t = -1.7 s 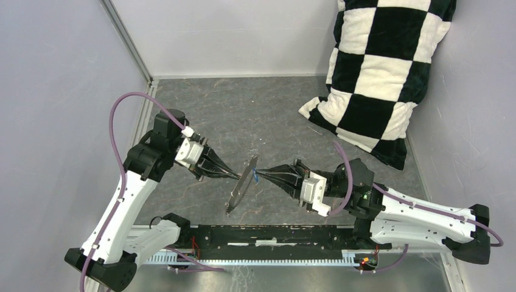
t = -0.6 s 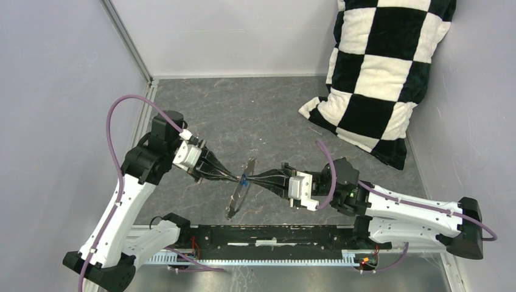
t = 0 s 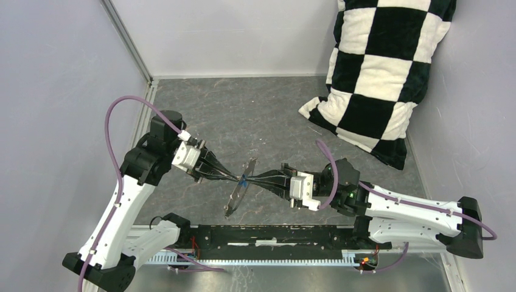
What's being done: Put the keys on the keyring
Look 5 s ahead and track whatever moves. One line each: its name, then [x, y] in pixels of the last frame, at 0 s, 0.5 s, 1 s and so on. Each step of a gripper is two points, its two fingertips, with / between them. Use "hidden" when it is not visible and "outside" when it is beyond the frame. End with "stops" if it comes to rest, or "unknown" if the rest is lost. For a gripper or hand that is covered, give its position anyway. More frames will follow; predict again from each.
key with blue tag: [243, 181] [243, 181] [243, 183] [242, 183] [243, 182] [245, 183] [246, 184] [249, 185] [253, 186] stops

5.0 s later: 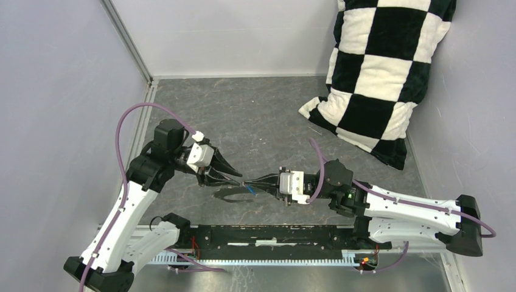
key with blue tag: [251, 189] [250, 188] [248, 186] [250, 187] [247, 183] [243, 179] [242, 181] [240, 187] [241, 188] [240, 187] [242, 183]
robot's left gripper: [242, 176]/[240, 183] [241, 181]/[240, 184] [241, 181]/[240, 185] [241, 184]/[241, 184] [239, 187]/[239, 187] stops
robot's right gripper: [244, 182]/[244, 182] [243, 182]/[243, 182] [242, 182]/[242, 182] [241, 182]/[241, 182] [240, 181]/[240, 181] [233, 181]/[233, 181] [230, 182]/[229, 177] [233, 179]/[231, 171] [231, 182]/[229, 171] [228, 182]/[225, 169] [226, 176]/[222, 157]

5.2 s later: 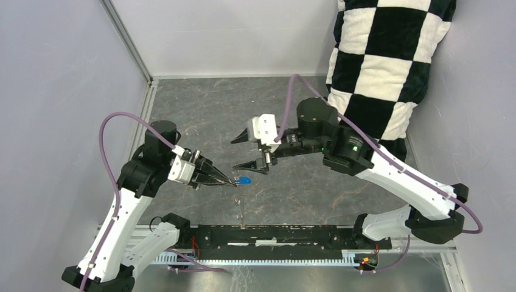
large flat metal keyring: [239, 194] [240, 184] [241, 183] [241, 182] [244, 183] [246, 185] [245, 186] [244, 186] [241, 184] [234, 177] [243, 180]
key with blue tag: [244, 181] [244, 170] [244, 170] [243, 169] [244, 170] [245, 172] [244, 174] [242, 175] [237, 169] [232, 171] [238, 172]
robot's left gripper: [237, 184]/[237, 184] [238, 175]/[238, 175] [238, 175]/[238, 175] [238, 175]/[238, 175] [235, 171]/[234, 177] [232, 159]/[231, 172] [239, 171]/[237, 180] [235, 181]/[235, 181] [233, 174]/[233, 174] [231, 169]/[229, 173] [229, 154]/[229, 161]
robot's right gripper: [233, 167]/[231, 144] [245, 175]/[243, 158] [240, 175]/[239, 165] [239, 170]/[239, 170] [242, 169]/[242, 169] [243, 174]/[243, 174] [240, 178]/[240, 178] [239, 176]/[239, 176] [239, 172]/[239, 172] [236, 163]/[236, 163] [243, 168]/[243, 168]

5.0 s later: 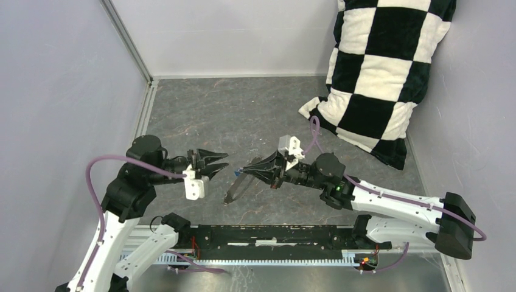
robot's left gripper: [229, 155]/[230, 162] [240, 155]/[239, 167] [238, 158]/[237, 169] [239, 162]/[238, 170] [239, 161]/[239, 164] [237, 158]/[237, 170] [238, 163]/[237, 170] [237, 166]/[237, 166] [236, 170]/[236, 170] stops
robot's right gripper: [243, 168]/[243, 168] [246, 165]/[246, 165] [246, 165]/[246, 165] [244, 168]/[244, 168] [241, 167]/[241, 167] [243, 165]/[243, 165] [242, 166]/[242, 166] [239, 168]/[239, 168] [234, 167]/[235, 158] [238, 174]/[239, 167] [237, 170]/[237, 166]

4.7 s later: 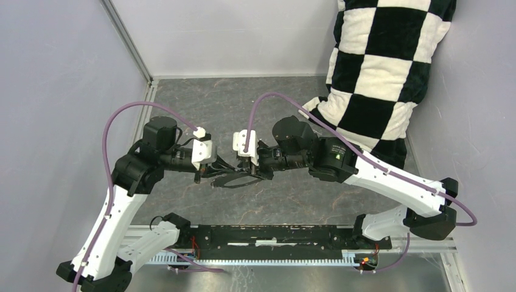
large flat metal keyring: [239, 177] [239, 175] [243, 183] [248, 182] [248, 184] [247, 186] [243, 186] [243, 182] [242, 180] stops

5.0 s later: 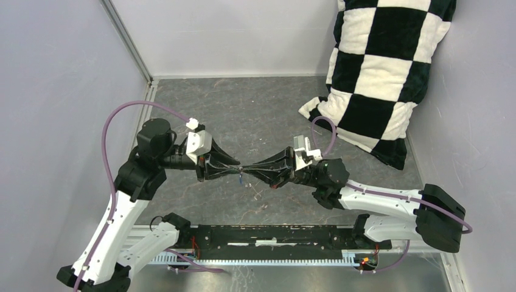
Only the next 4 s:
large flat metal keyring: [244, 177] [243, 176] [241, 174] [250, 170] [256, 165] stops
key with blue tag: [241, 178] [239, 175] [237, 177] [246, 167] [251, 159] [253, 154] stops
robot's left gripper: [241, 164]/[240, 169] [240, 169]/[240, 169] [239, 169]/[239, 169] [246, 172]/[246, 172] [256, 145]/[259, 160] [213, 112]/[227, 122] [196, 148]/[213, 153] [188, 145]/[207, 147] [185, 135]/[204, 135]
robot's right gripper: [242, 168]/[242, 168] [237, 168]/[238, 163] [236, 167]/[236, 161] [268, 170]/[282, 149] [283, 165]/[301, 151] [319, 153]/[342, 150] [352, 151]/[375, 154] [352, 144]/[376, 146] [352, 143]/[375, 145]

